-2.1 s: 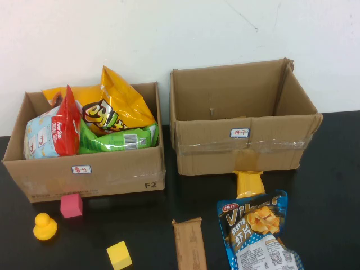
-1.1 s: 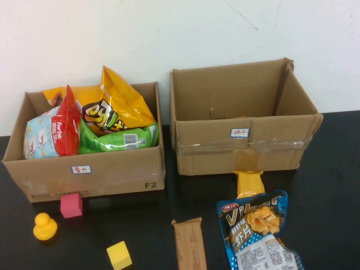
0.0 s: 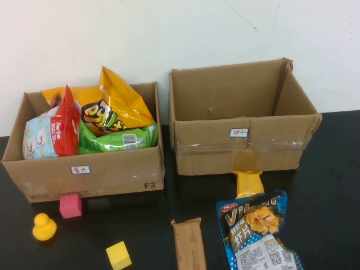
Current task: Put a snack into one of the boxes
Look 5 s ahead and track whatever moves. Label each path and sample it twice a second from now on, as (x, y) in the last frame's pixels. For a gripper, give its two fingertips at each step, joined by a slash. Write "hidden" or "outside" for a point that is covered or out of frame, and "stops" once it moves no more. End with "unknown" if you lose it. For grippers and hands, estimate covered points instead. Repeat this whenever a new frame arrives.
blue Vikar shrimp chips bag: (259, 237) (259, 237) (259, 237) (259, 237) (259, 237) (259, 238) (247, 219) (195, 111) (143, 70) (112, 97) (107, 109)
robot's right gripper: outside outside outside outside (282, 230)/(309, 214) (251, 248)/(280, 235) (250, 245)/(259, 241) (198, 117)/(209, 109) (123, 67)/(134, 59) (102, 104)/(111, 97) (102, 125)/(113, 115)

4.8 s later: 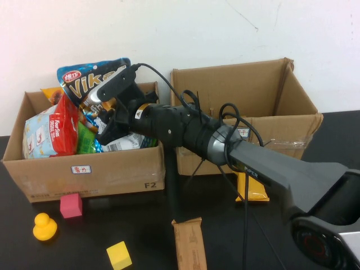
brown biscuit packet: (190, 249) (190, 249) (190, 249) (190, 249) (190, 249) (190, 249) (188, 250) (181, 179) (227, 65) (236, 102) (236, 117)
robot's right gripper: (103, 120)/(112, 113) (96, 135)/(118, 111) (156, 114)/(171, 95) (196, 208)/(209, 194) (192, 266)/(220, 252) (177, 252)/(205, 241) (174, 261)/(202, 250) (166, 204)/(187, 194) (219, 53)/(242, 44) (251, 57)/(270, 52) (312, 41)/(312, 41)

